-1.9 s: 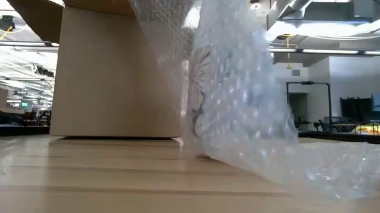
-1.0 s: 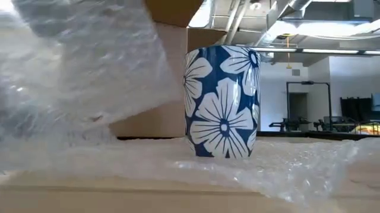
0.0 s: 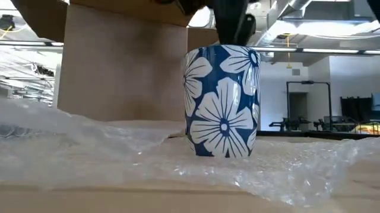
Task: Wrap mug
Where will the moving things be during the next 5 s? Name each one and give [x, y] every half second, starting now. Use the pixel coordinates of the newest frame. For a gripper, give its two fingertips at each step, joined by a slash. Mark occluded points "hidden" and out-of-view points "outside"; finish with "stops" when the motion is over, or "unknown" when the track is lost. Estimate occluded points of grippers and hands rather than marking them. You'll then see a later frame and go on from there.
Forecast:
blue floral mug: [222, 102] [238, 88] [253, 74] [268, 98] [209, 98] [200, 98] [179, 100] [173, 95] [170, 98] stops
bubble wrap sheet: [154, 155] [157, 142] [160, 130] [156, 130] [173, 155] [178, 161] [183, 164] [182, 168] [177, 167] stops
right gripper: [229, 68]/[236, 66] [241, 56]/[248, 54] [253, 44]/[259, 43] [263, 67]/[270, 66] [216, 74]/[223, 74] [207, 74]/[215, 74] [190, 75]/[197, 76] [189, 72]/[196, 74] [183, 42]/[192, 40] outside outside

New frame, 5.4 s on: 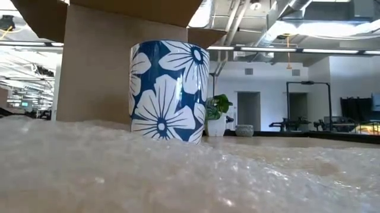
bubble wrap sheet: [175, 167] [175, 167] [157, 126] [175, 163] [175, 164] [175, 164] [175, 164] [175, 165] [175, 166] [164, 159] [154, 151]

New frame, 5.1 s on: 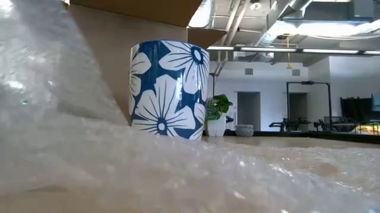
bubble wrap sheet: [151, 150] [173, 164] [177, 166] [177, 166] [176, 166] [175, 165] [174, 163] [173, 154] [174, 157] [178, 167] [180, 169]

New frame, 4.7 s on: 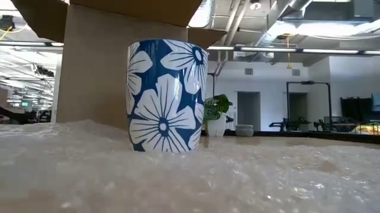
bubble wrap sheet: [180, 169] [180, 169] [178, 167] [178, 168] [161, 157] [147, 139] [169, 131] [182, 129] [159, 129] [153, 125] [156, 119]

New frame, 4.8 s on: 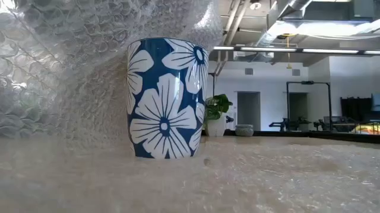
blue floral mug: [167, 99] [167, 99] [170, 100] [172, 101] [173, 101] [173, 101] [177, 101] [182, 101] [183, 101] stops
bubble wrap sheet: [153, 121] [159, 115] [184, 102] [171, 119] [170, 130] [165, 129] [174, 121] [183, 115] [183, 112] [181, 114] [191, 121]
left gripper: outside outside outside outside [17, 50]/[9, 54] outside outside outside outside outside [28, 121]/[23, 129]
right gripper: outside [248, 36]/[254, 38] [307, 52]/[313, 54] [338, 36]/[344, 38] outside [169, 52]/[184, 52] [167, 56]/[179, 56] [171, 59]/[180, 59] [179, 58]/[188, 58] [179, 58]/[188, 58] [179, 63]/[187, 63]

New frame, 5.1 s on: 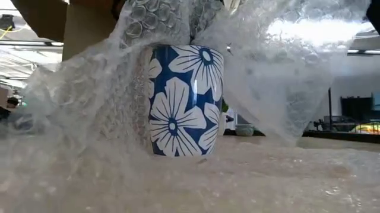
blue floral mug: [185, 102] [186, 102] [186, 102] [187, 102] [192, 103] stops
bubble wrap sheet: [193, 122] [193, 122] [189, 119] [192, 115] [221, 118] [212, 114] [211, 111] [231, 114] [228, 113] [221, 121] [227, 121]
left gripper: [28, 121]/[23, 129] [27, 120]/[21, 129] outside outside outside outside outside outside [193, 25]/[185, 28] outside outside
right gripper: [179, 64]/[187, 64] [179, 64]/[187, 64] [179, 64]/[187, 64] [180, 65]/[189, 65] [185, 70]/[193, 70] [187, 69]/[196, 69] [189, 69]/[197, 69] stops

